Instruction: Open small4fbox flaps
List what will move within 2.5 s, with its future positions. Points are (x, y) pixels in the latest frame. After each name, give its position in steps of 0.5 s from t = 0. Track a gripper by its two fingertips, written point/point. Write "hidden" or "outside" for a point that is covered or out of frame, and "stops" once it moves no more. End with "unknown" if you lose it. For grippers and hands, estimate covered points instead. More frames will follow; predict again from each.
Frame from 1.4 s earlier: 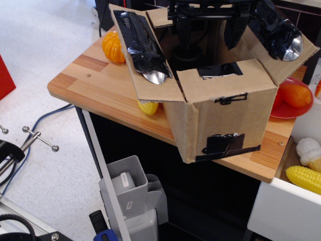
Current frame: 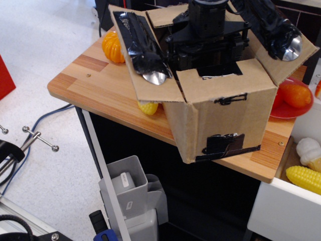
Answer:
cardboard box with taped flaps: (210, 78) (214, 80) (219, 82) (224, 84) stops
black robot gripper: (186, 88)/(229, 85) (201, 84)/(245, 78) (216, 79)/(262, 71) (232, 74)/(278, 65) (247, 101)/(294, 89) (258, 129)/(307, 114)

